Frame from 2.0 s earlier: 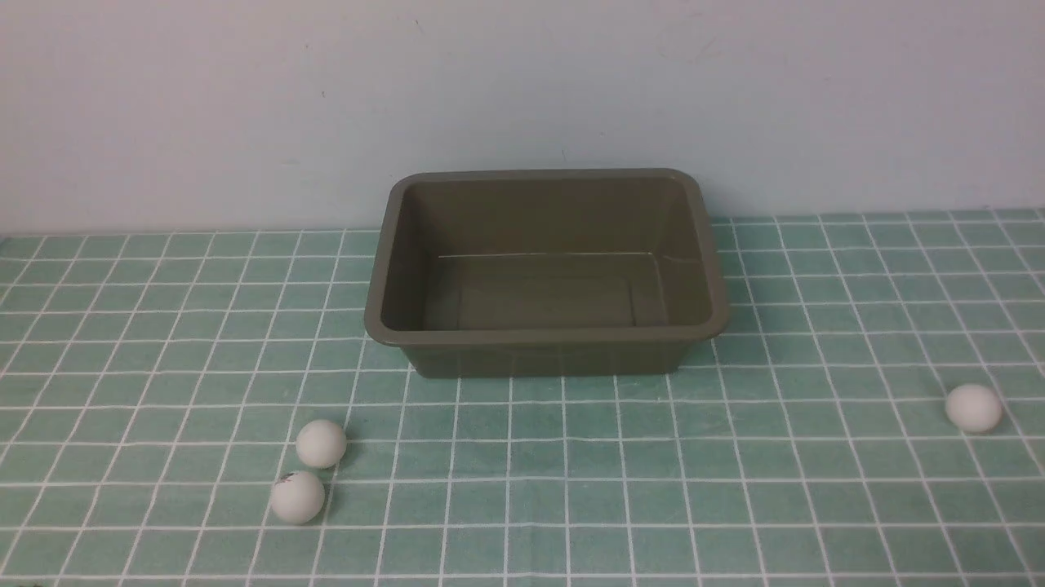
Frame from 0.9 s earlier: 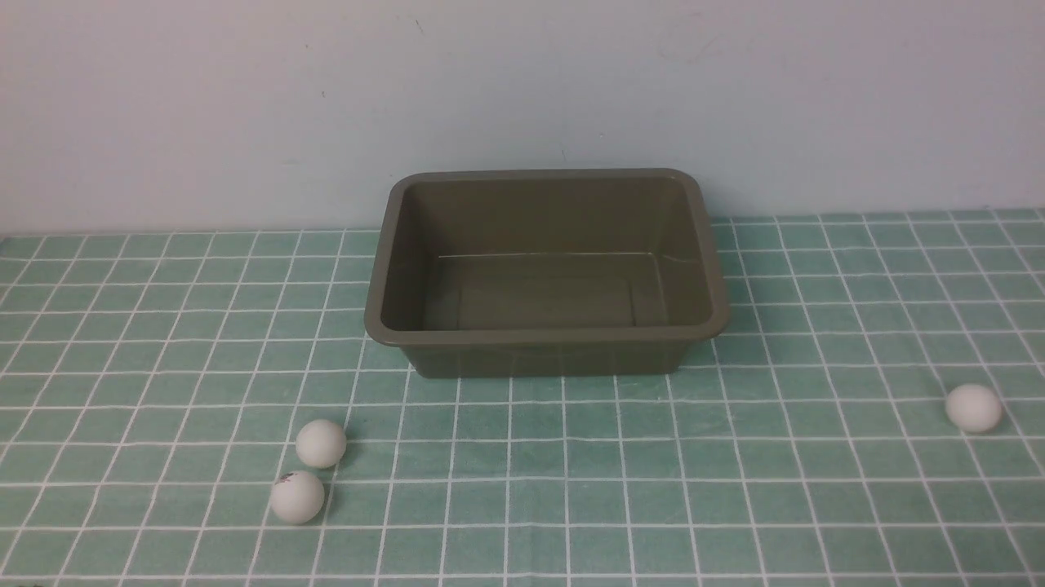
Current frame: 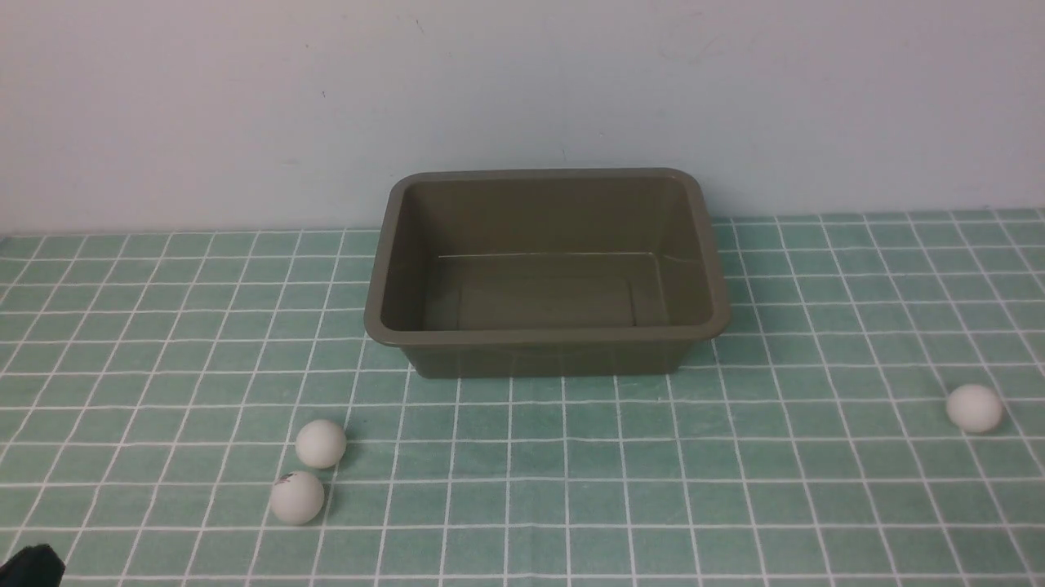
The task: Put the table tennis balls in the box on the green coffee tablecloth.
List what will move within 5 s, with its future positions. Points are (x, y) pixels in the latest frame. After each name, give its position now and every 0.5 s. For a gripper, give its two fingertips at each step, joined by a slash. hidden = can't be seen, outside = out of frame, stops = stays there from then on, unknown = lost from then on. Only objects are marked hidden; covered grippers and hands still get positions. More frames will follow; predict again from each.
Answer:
white table tennis ball: (973, 408) (973, 408) (973, 408) (973, 408) (973, 408) (973, 408) (973, 408) (957, 366) (843, 235) (656, 196) (639, 212)
left gripper: outside outside outside outside (179, 498)/(128, 451) (191, 502)/(151, 450) (203, 505)/(173, 448) (233, 504)/(213, 445) (284, 502)/(267, 449) (314, 488)/(297, 437) (323, 501)/(303, 453)
right gripper: outside outside outside outside (987, 349)/(1041, 345) (960, 374)/(1028, 371) (932, 400)/(1016, 398) (925, 370)/(982, 366) (809, 236)/(868, 231) (627, 199)/(681, 188) (611, 215)/(663, 205)

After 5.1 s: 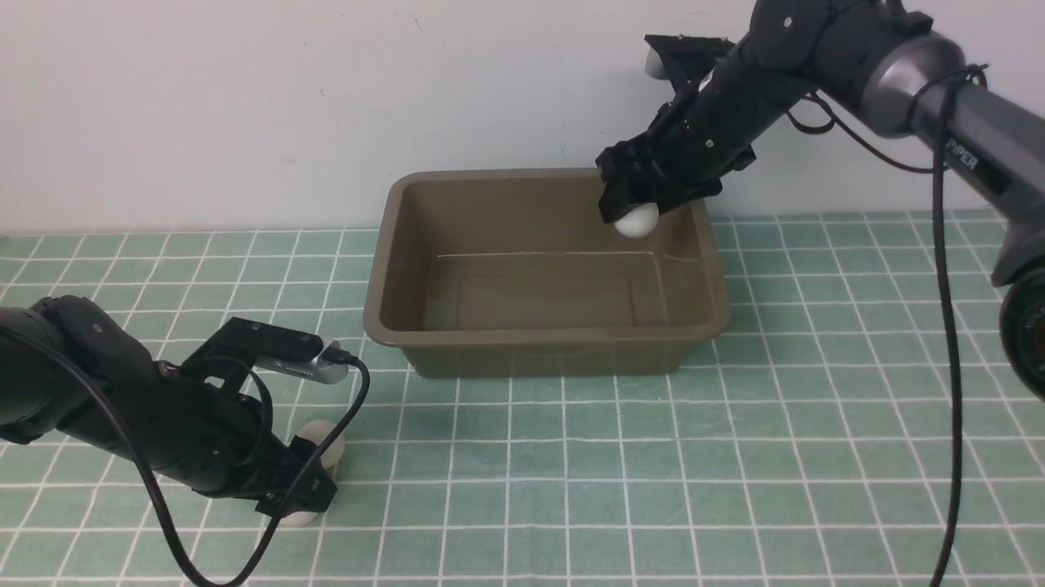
white table tennis ball: (635, 215) (606, 293) (563, 297) (565, 297) (594, 295) stops
white table tennis ball with logo: (297, 497) hidden hidden hidden (470, 318) (503, 315) (536, 313) (553, 312) (548, 313) (542, 315) (534, 317)
left gripper: (325, 504)/(304, 457) (328, 518)/(299, 479) (348, 370)/(323, 338) (470, 290)/(444, 272) (485, 269)/(449, 261) (431, 329)/(391, 320) (377, 389)/(333, 379) (349, 405)/(306, 392) (362, 352)/(324, 338) (374, 300)/(341, 284) (481, 292)/(449, 281)
right gripper: (607, 218)/(660, 209) (594, 178)/(651, 173) outside outside outside outside outside outside outside outside outside

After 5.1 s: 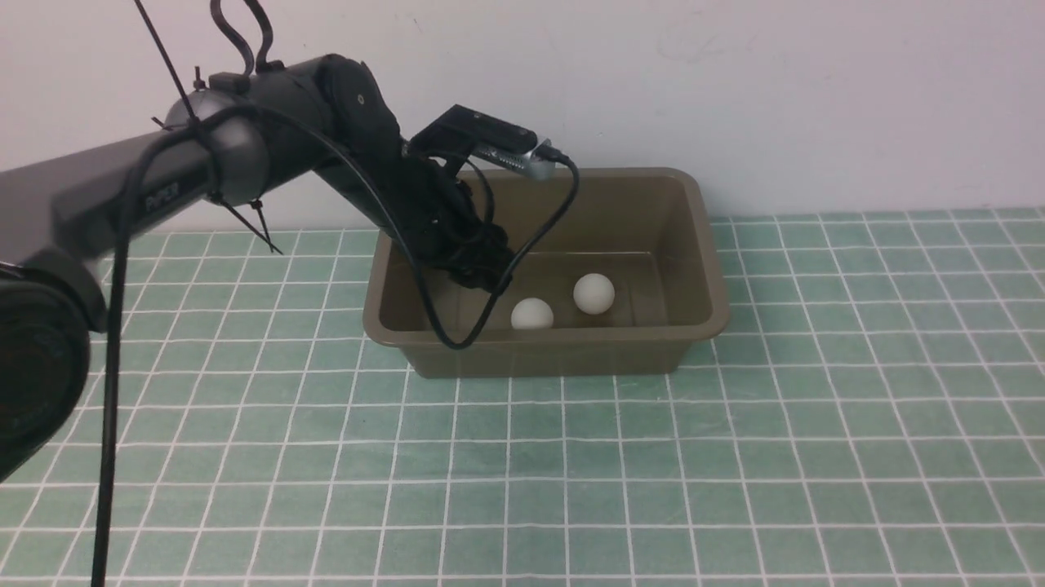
left gripper: (503, 290)/(470, 280) (498, 277)/(459, 266) (452, 132)/(421, 119) (400, 151)/(404, 116) outside outside outside outside outside outside outside

